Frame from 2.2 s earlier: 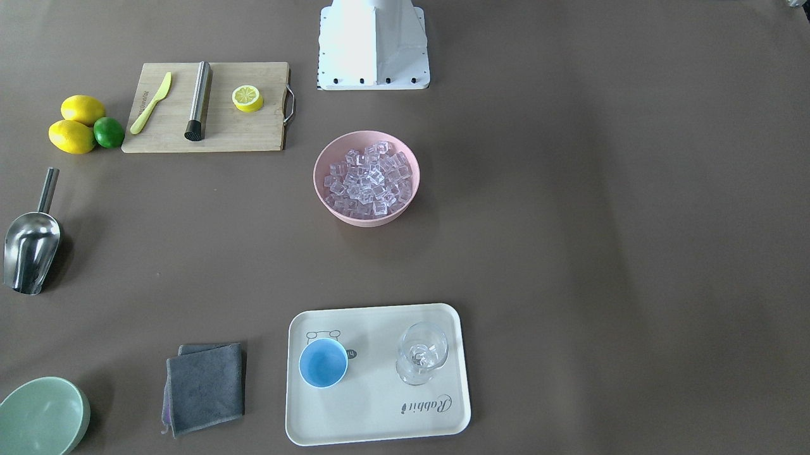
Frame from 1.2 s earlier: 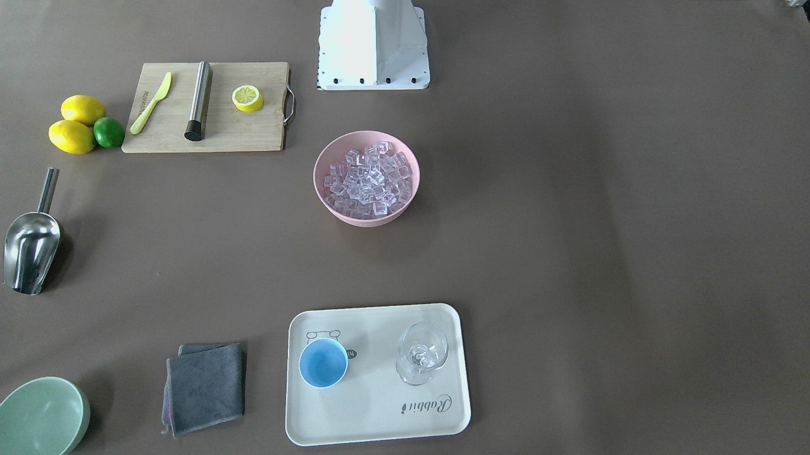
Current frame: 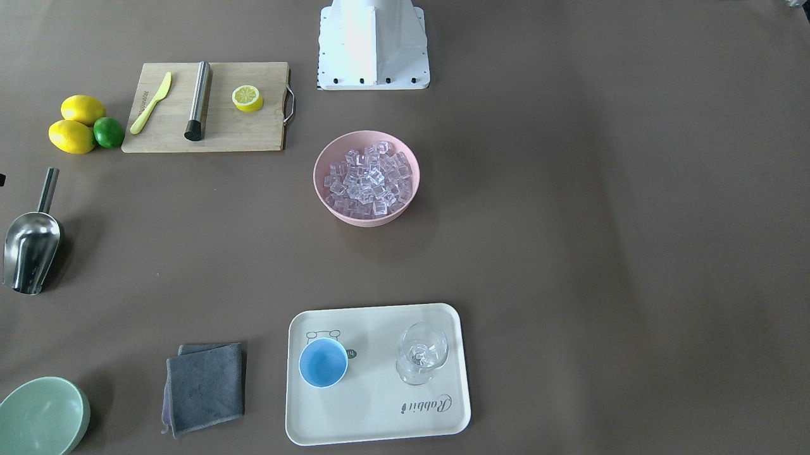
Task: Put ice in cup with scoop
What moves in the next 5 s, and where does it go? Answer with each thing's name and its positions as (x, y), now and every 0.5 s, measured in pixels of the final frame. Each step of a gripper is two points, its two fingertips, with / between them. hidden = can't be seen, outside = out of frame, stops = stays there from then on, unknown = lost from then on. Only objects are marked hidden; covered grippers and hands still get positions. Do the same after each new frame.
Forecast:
metal scoop: (34, 243) (34, 243) (34, 243) (34, 243) (34, 243) (30, 229) (29, 215) (31, 204) (33, 193) (35, 177) (35, 161)
robot's right gripper: (4, 182)/outside (44, 188)/(0, 189) (65, 187)/(21, 188) (77, 189)/(34, 190) (72, 190)/(52, 190) (67, 178)/(57, 178) (61, 153)/(50, 153) (60, 146)/(48, 148) (42, 150)/(29, 156) (6, 152)/outside outside

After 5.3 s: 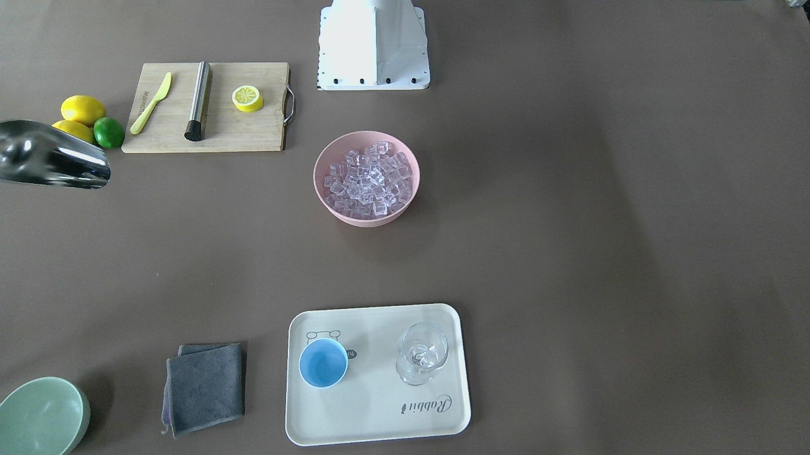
metal scoop: (35, 152) (79, 134) (117, 119) (120, 118) (123, 118) (124, 117) (123, 117) (123, 116) (122, 114) (117, 109) (109, 102)
robot's left gripper: outside outside outside outside outside outside outside outside outside (770, 222)/(725, 199) (728, 229)/(684, 201)
robot's right gripper: outside outside (28, 119)/(26, 131) (31, 117)/(28, 128) (32, 116)/(29, 127) (32, 115)/(29, 127) (32, 115)/(29, 127) (31, 115)/(28, 127) (31, 114)/(28, 125) (26, 107)/(23, 119) (16, 97)/(13, 108)

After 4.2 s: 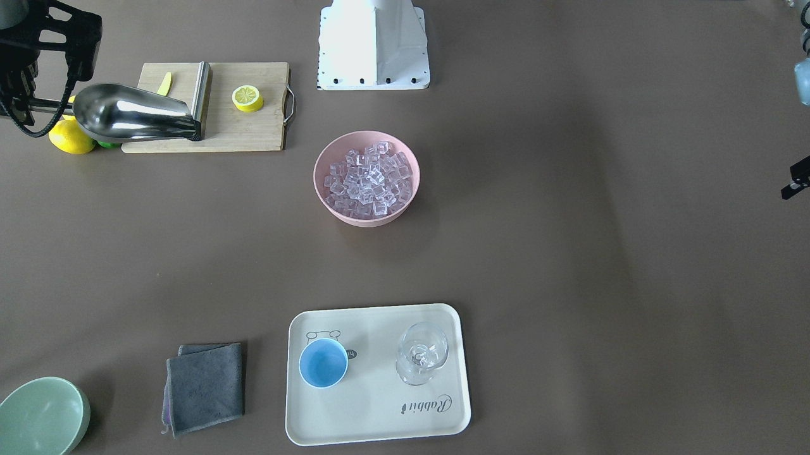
metal scoop: (121, 112) (113, 106) (109, 101) (129, 110) (148, 120) (176, 136) (201, 147) (218, 138) (236, 128) (253, 125) (267, 137)
robot's left gripper: outside/(783, 193) (746, 229)/(702, 203) (696, 228)/(655, 198) (586, 229)/(557, 195) (528, 226)/(505, 194) (503, 232)/(483, 200) (489, 224)/(470, 191) (472, 208)/(455, 173) (460, 198)/(445, 163) (441, 195)/(426, 162) (429, 191)/(413, 158)
robot's right gripper: (31, 112)/(28, 124) (19, 100)/(16, 112) (13, 98)/(10, 110) (25, 101)/(21, 113) (70, 112)/(66, 123) (105, 140)/(101, 153) (107, 127)/(103, 140) (146, 125)/(142, 138) (185, 108)/(183, 120) (175, 107)/(173, 119) (198, 115)/(197, 127)

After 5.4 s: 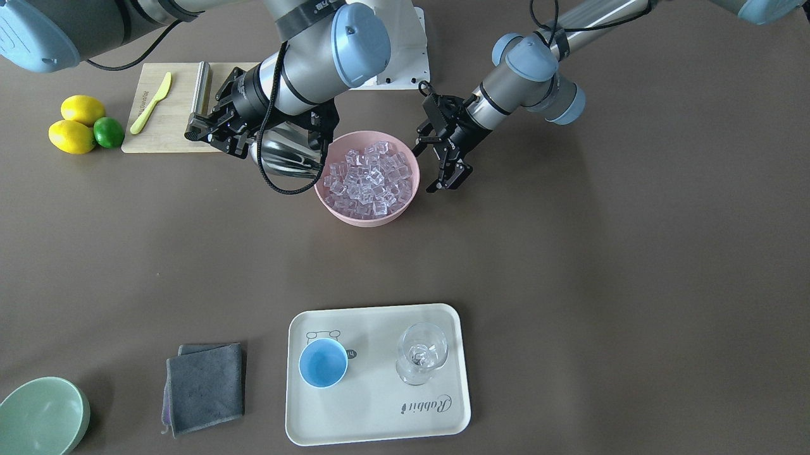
metal scoop: (278, 147) (290, 161) (302, 175) (308, 176) (314, 175) (319, 174) (321, 173) (326, 174) (332, 176) (336, 174) (338, 168)
clear ice cube: (363, 191) (363, 191) (363, 191) (363, 191) (362, 191) (362, 191) (362, 190) (365, 190) (370, 192) (373, 187) (375, 178)
clear ice cube: (353, 183) (353, 183) (353, 183) (354, 183) (356, 183) (357, 183) (358, 184) (362, 185) (368, 185) (371, 180) (373, 172)
robot's right gripper: (206, 127)/(205, 139) (222, 146)/(221, 158) (233, 153)/(232, 164) (246, 151)/(245, 163) (256, 150)/(255, 161) (253, 152)/(251, 163) (251, 153)/(249, 163) (272, 160)/(270, 169) (280, 169)/(278, 178) (271, 166)/(269, 175) (277, 167)/(275, 176)

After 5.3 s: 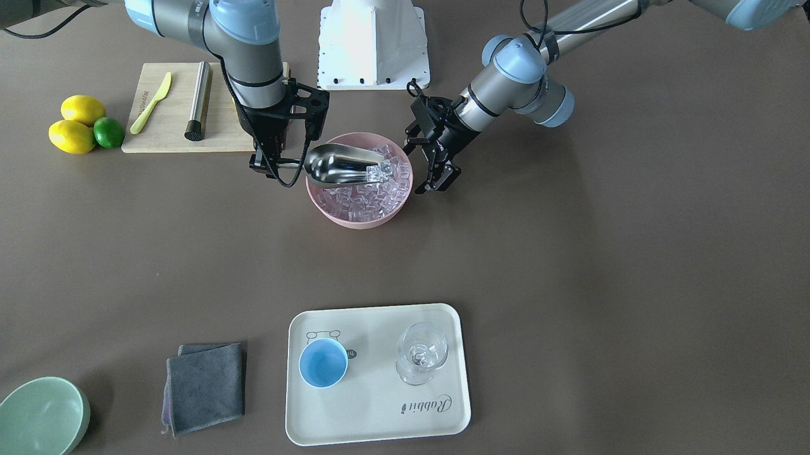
metal scoop: (339, 164) (321, 180) (302, 195) (285, 212) (272, 250) (291, 290) (299, 301) (300, 301) (301, 301) (300, 296) (254, 273)
clear ice cube: (376, 173) (346, 186) (316, 198) (289, 213) (279, 249) hidden hidden hidden (304, 411) stops
clear ice cube: (373, 168) (339, 181) (305, 193) (274, 208) (270, 241) hidden hidden hidden (328, 361) stops
robot's left gripper: (414, 192)/(398, 159) (414, 192)/(399, 159) (418, 194)/(402, 161) (451, 209)/(431, 175) (526, 235)/(498, 200) (619, 261)/(579, 231) (746, 242)/(700, 223) outside/(777, 195) outside/(797, 185) outside outside
robot's right gripper: (277, 167)/(275, 175) (286, 166)/(282, 174) (267, 182)/(261, 190) (247, 182)/(239, 190) (237, 182)/(227, 188) (269, 218)/(258, 223) (259, 221)/(246, 226) (243, 233)/(230, 239) (266, 222)/(254, 229) (269, 219)/(257, 225) (239, 199)/(226, 205)

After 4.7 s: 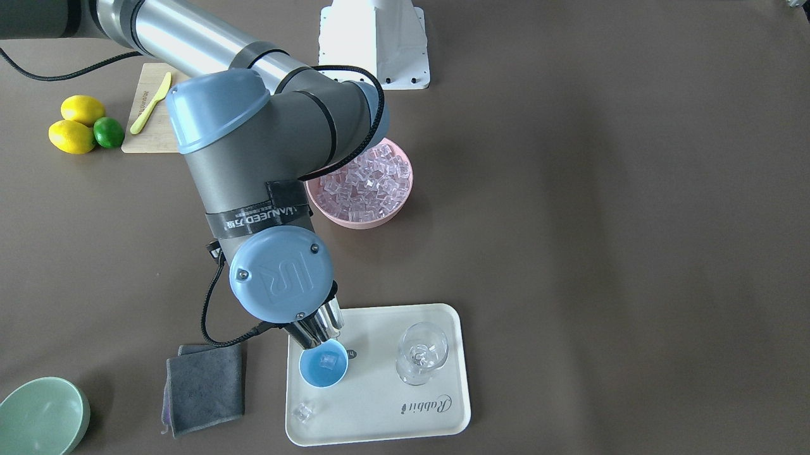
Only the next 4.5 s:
metal scoop: (299, 293) (213, 254) (132, 241) (80, 238) (54, 241) (50, 246) stops
robot's right gripper: (265, 214)/(252, 221) (201, 177)/(188, 181) (133, 168)/(119, 171) (103, 186)/(91, 188) (85, 187)/(74, 189) (82, 193)/(71, 194) (81, 196)/(71, 196) (91, 198)/(62, 200) (79, 205)/(32, 209) outside

